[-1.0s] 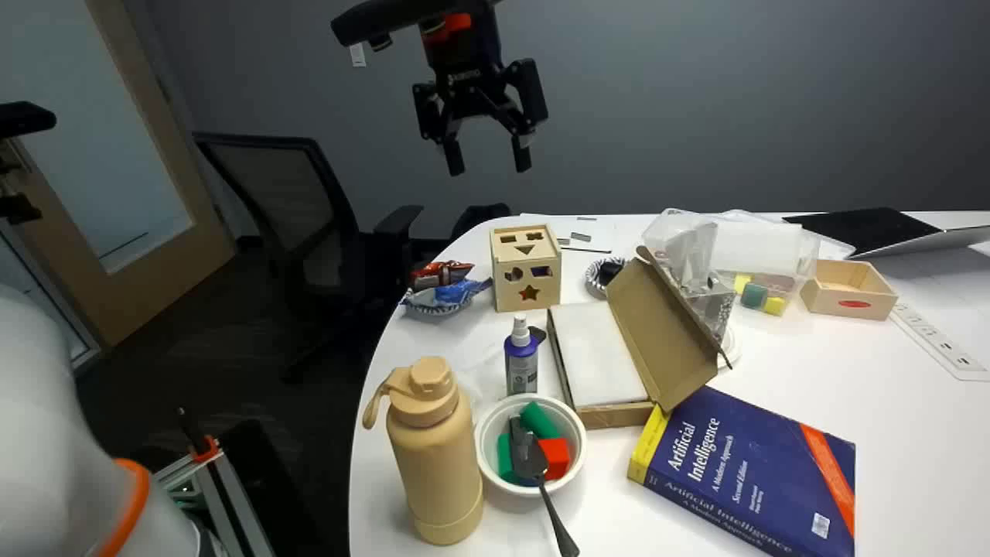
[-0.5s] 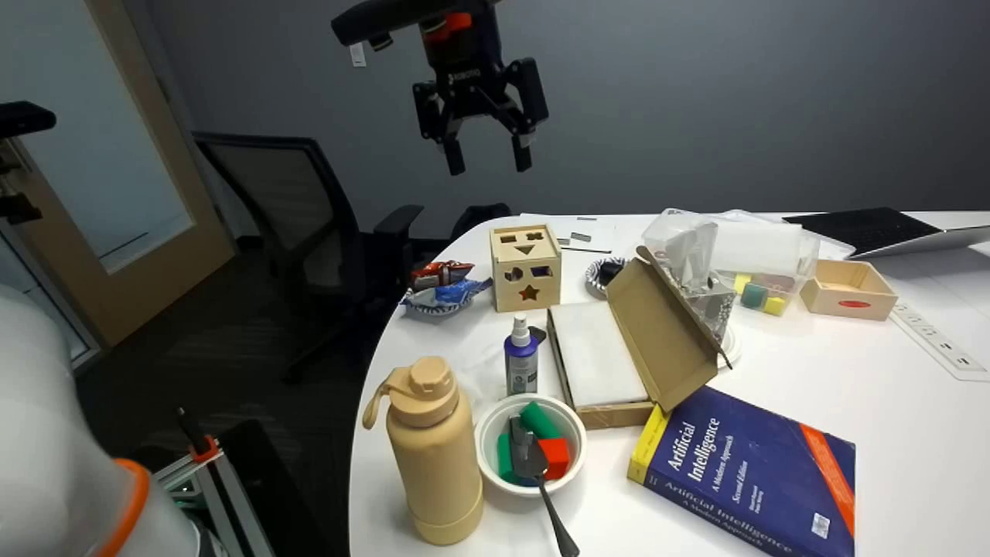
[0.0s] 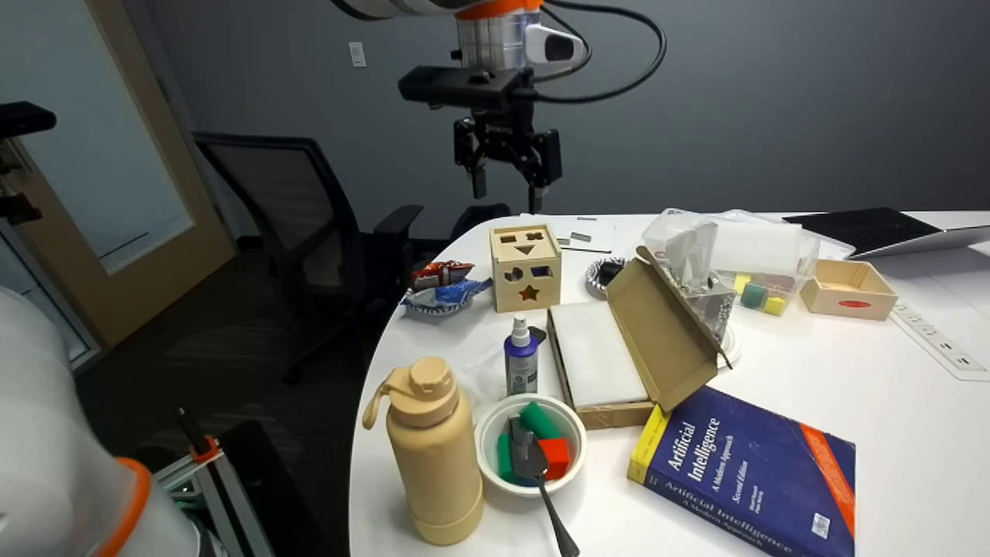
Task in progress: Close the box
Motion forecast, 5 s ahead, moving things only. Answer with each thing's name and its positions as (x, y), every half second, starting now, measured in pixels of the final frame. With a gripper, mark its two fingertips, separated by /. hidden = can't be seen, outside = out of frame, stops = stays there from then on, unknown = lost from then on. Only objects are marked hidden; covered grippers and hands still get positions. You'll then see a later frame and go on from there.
brown cardboard box: (631, 344) (631, 344) (631, 344) (631, 344) (631, 344) (631, 344) (631, 344) (630, 344) (622, 344) (612, 346) (598, 353)
gripper: (535, 212)/(483, 199) (593, 218)/(551, 204) (662, 235)/(622, 219) (679, 278)/(642, 259) (706, 282)/(670, 259) (726, 300)/(691, 274) (730, 318)/(698, 291) (721, 337)/(692, 309) (706, 341)/(681, 313) (674, 345)/(652, 317) (639, 346)/(618, 319)

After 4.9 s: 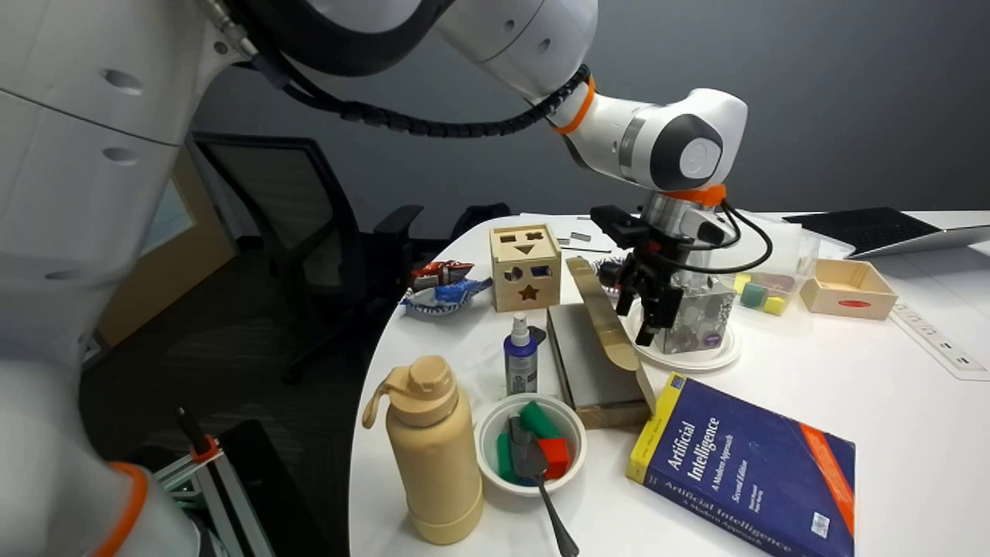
brown cardboard box: (599, 353) (596, 357) (592, 360) (588, 362) stops
gripper: (643, 346)/(622, 319) (622, 352)/(599, 325) (612, 369)/(589, 342) (609, 374)/(584, 346) (598, 373)/(573, 345) (591, 385)/(567, 356) (590, 392)/(567, 361) (589, 398)/(567, 363) (589, 397)/(567, 362) (595, 386)/(572, 352) (601, 354)/(576, 322)

